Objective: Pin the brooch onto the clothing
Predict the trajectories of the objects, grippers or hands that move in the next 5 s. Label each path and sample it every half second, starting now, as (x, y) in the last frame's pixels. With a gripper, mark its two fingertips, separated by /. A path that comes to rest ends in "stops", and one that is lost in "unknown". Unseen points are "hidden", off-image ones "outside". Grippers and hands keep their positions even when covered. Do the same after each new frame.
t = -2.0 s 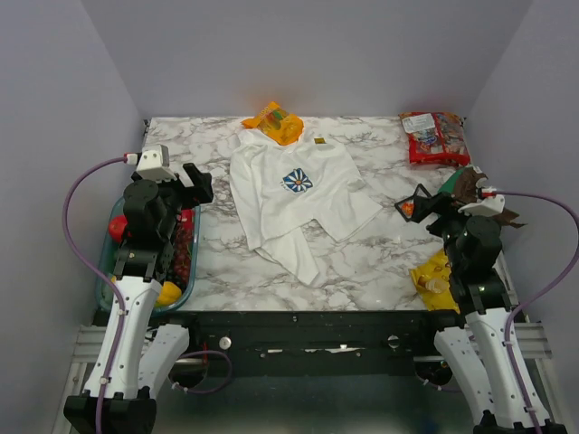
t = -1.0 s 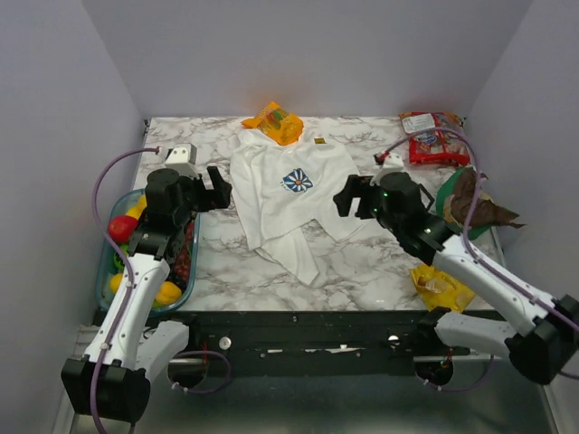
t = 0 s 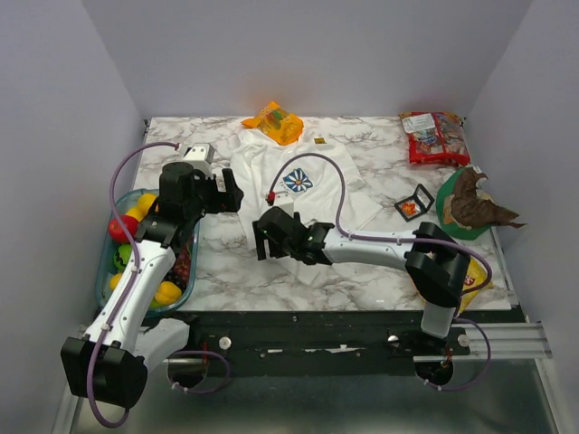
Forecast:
white T-shirt with flower print: (298, 195) (298, 195) (299, 198) (303, 203) (320, 203) stops
robot's left gripper: (214, 191)/(243, 193) (216, 191)/(244, 193) (219, 195)/(247, 196) (241, 222)/(266, 228) (243, 234)/(264, 239) (213, 191)/(244, 195) (201, 190)/(232, 190) (204, 191)/(235, 192) stops
robot's right gripper: (259, 248)/(283, 242) (263, 242)/(277, 239) (290, 225)/(290, 225) (350, 216)/(350, 216) (364, 212)/(376, 215) (312, 242)/(333, 234) (279, 265)/(295, 256) (295, 267)/(304, 261) (297, 264)/(297, 264) (279, 271)/(279, 271) (298, 262)/(310, 256)

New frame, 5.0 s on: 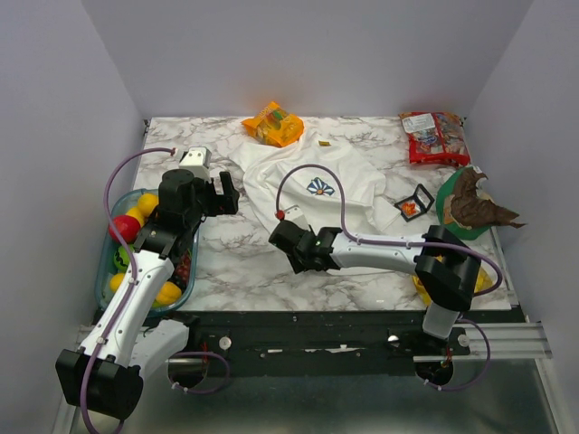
white T-shirt with flower print: (319, 203) (319, 203) (319, 203) (319, 204) (314, 212) (306, 229) (304, 232) (304, 232) (304, 232) (304, 232) (311, 231)
robot's left gripper: (208, 192)/(238, 192) (209, 192)/(239, 193) (210, 193)/(240, 194) (212, 194)/(242, 194) (213, 194)/(242, 195) (212, 194)/(241, 195) (219, 196)/(248, 198) (269, 218)/(296, 232) (347, 248)/(365, 265) (358, 278)/(369, 288) (357, 291)/(364, 297)
robot's right gripper: (298, 262)/(310, 256) (303, 265)/(311, 261) (305, 264)/(309, 261) (300, 266)/(300, 265) (258, 285)/(258, 285) (225, 314)/(238, 302) (315, 263)/(338, 260) (366, 214)/(390, 223) (363, 197)/(384, 205) (369, 202)/(375, 204) (371, 168)/(371, 168)

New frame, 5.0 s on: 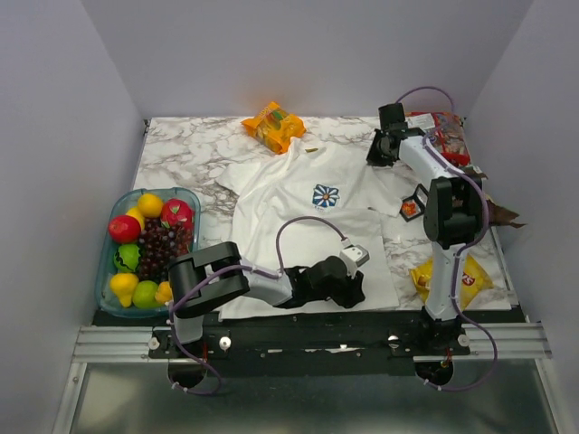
robot's left gripper: (358, 293)/(365, 299) (365, 295)/(375, 305) (322, 196)/(348, 209) (219, 153)/(245, 152) (223, 169)/(247, 169) (234, 179)/(234, 179) (211, 160)/(211, 160) (201, 162)/(213, 163) (200, 157)/(228, 159) (199, 157)/(227, 158) (203, 162)/(230, 162)
robot's right gripper: (371, 164)/(371, 164) (373, 148)/(374, 149) (368, 150)/(388, 153) (359, 183)/(379, 186) (364, 209)/(385, 211) (365, 221)/(385, 223) (365, 233)/(385, 237) (373, 236)/(394, 242) (373, 242)/(389, 246) (387, 248)/(387, 248) (404, 263)/(404, 263)

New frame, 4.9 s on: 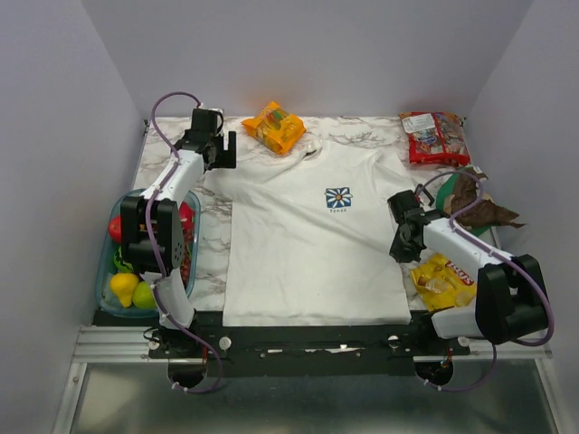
robot's left gripper: (201, 162)/(229, 163) (215, 170)/(239, 168) (238, 179)/(238, 179) (273, 216)/(287, 220) (239, 185)/(264, 187) (249, 210)/(262, 208) (249, 206)/(260, 204) (254, 206)/(262, 203) (248, 183)/(248, 183) (222, 163)/(222, 163) (206, 155)/(206, 155)
robot's right gripper: (401, 260)/(401, 260) (396, 250)/(415, 257) (372, 234)/(394, 239) (360, 231)/(382, 236) (361, 235)/(382, 240) (360, 239)/(382, 244) (363, 247)/(384, 252) (363, 250)/(385, 255) (363, 252)/(385, 257) (358, 244)/(379, 249) (350, 212)/(374, 217)

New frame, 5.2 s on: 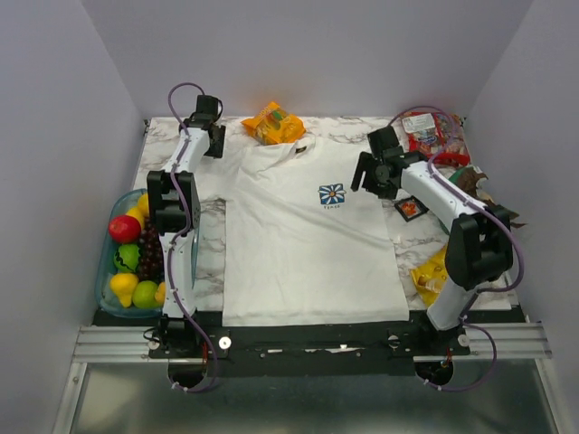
robot's left gripper: (197, 155)/(213, 157) (231, 137)/(250, 138) (269, 150)/(281, 148) (274, 157)/(283, 153) (263, 151)/(271, 145) (258, 150)/(269, 144) (261, 119)/(283, 116) (237, 150)/(264, 151) (230, 158)/(257, 160) stops
robot's right gripper: (356, 189)/(379, 196) (366, 171)/(385, 179) (361, 174)/(380, 183) (359, 179)/(377, 189) (371, 185)/(389, 196) (375, 185)/(394, 197) (385, 167)/(406, 175) (390, 199)/(413, 207) (398, 208)/(417, 217) (404, 204)/(418, 213) (404, 206)/(418, 215)

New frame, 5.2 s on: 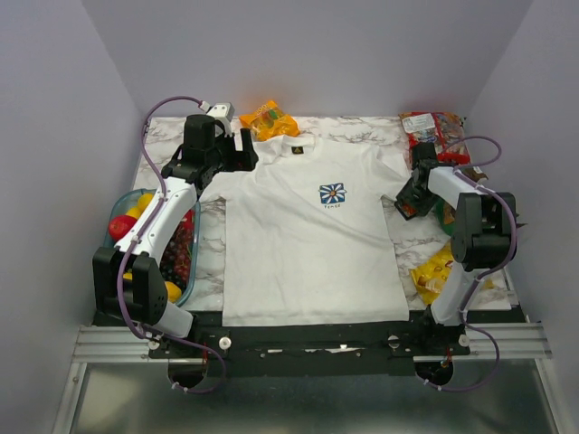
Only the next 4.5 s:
robot's right gripper: (405, 206)/(417, 214) (407, 205)/(415, 210) (410, 196)/(417, 201) (402, 202)/(418, 213) (402, 201)/(416, 211) (406, 202)/(414, 208) (410, 201)/(413, 204) (410, 197)/(414, 199) (408, 196)/(418, 204) (404, 200)/(419, 211)

